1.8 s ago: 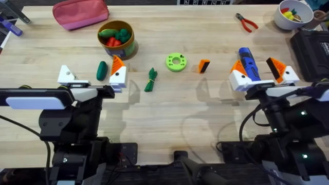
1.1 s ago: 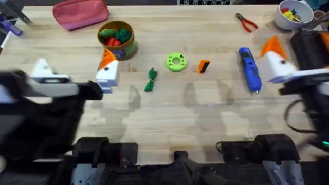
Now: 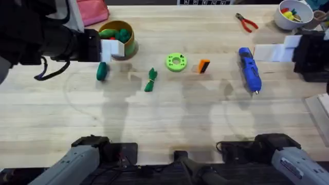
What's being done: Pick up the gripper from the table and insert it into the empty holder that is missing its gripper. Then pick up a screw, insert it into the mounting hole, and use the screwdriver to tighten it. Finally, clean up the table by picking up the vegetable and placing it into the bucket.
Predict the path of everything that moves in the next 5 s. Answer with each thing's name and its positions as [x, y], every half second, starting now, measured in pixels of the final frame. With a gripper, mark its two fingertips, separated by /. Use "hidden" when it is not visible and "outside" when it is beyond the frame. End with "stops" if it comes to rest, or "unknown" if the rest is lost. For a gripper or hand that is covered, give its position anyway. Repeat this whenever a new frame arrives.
left gripper: [72, 52]/[118, 52] [86, 60]/[127, 66] [113, 67]/[146, 74] [131, 74]/[159, 82] [140, 78]/[157, 84] [145, 80]/[154, 84] [142, 77]/[150, 80] [130, 64]/[148, 68] [114, 58]/[148, 65] [89, 50]/[132, 54] [69, 43]/[123, 42]

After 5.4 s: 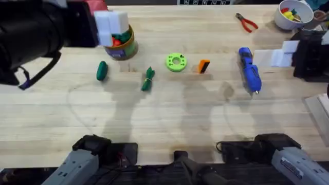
left gripper: [63, 30]/[121, 27] [53, 3]/[118, 0] [52, 22]/[114, 16] [66, 47]/[123, 44] [89, 52]/[141, 63] [115, 60]/[159, 87] [132, 72]/[167, 108] stops

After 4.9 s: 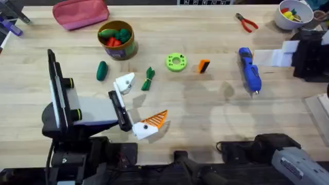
orange gripper finger with black pad: [204, 66] [204, 66] [204, 66] [204, 66] [204, 66] [204, 66] [204, 66] [204, 66] [204, 65] [210, 55] [216, 43]
right gripper: [253, 57]/[297, 57] [253, 57]/[297, 57] [253, 55]/[297, 55] [233, 59]/[271, 58] [212, 62]/[244, 60] [196, 65]/[223, 62] [198, 64]/[218, 63] [199, 64]/[213, 64] [204, 63]/[208, 64] [209, 53]/[214, 55] [214, 40]/[219, 45]

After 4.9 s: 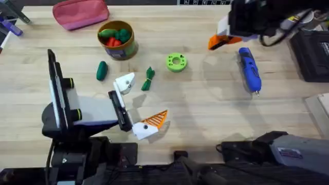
orange gripper finger with black pad: [218, 42] [209, 44] [201, 49] [188, 61] [176, 67] [171, 69] [171, 78] [169, 84] [157, 83] [152, 83] [149, 83]
right gripper: [216, 40]/[222, 44] [207, 41]/[213, 48] [200, 47]/[203, 54] [188, 60]/[192, 67] [180, 67]/[184, 72] [179, 69]/[183, 73] [179, 76]/[183, 80] [176, 81]/[181, 85] [165, 78]/[169, 83] [161, 77]/[165, 83] [157, 77]/[161, 82]

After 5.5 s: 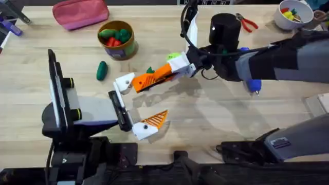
orange gripper finger with black pad: [145, 82] [142, 82] [139, 82] [136, 82] stops
right gripper: [153, 76]/[158, 82] [150, 75]/[155, 82] [147, 75]/[152, 81] [144, 75]/[149, 82] [140, 75]/[146, 83] [140, 76]/[145, 83] [139, 76]/[145, 83] [136, 69]/[151, 82] [147, 63]/[157, 78] [173, 56]/[191, 66] [184, 54]/[211, 52]

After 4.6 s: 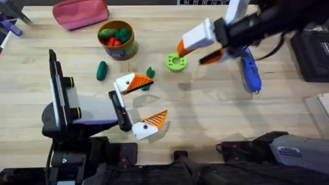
right gripper: [178, 54]/[199, 63] [185, 54]/[214, 49] [183, 46]/[214, 37] [180, 50]/[206, 40] [176, 57]/[198, 46] [175, 58]/[194, 48] [174, 60]/[192, 50] [174, 61]/[189, 52] [175, 61]/[186, 55] [175, 60]/[184, 56] [177, 59]/[182, 56]

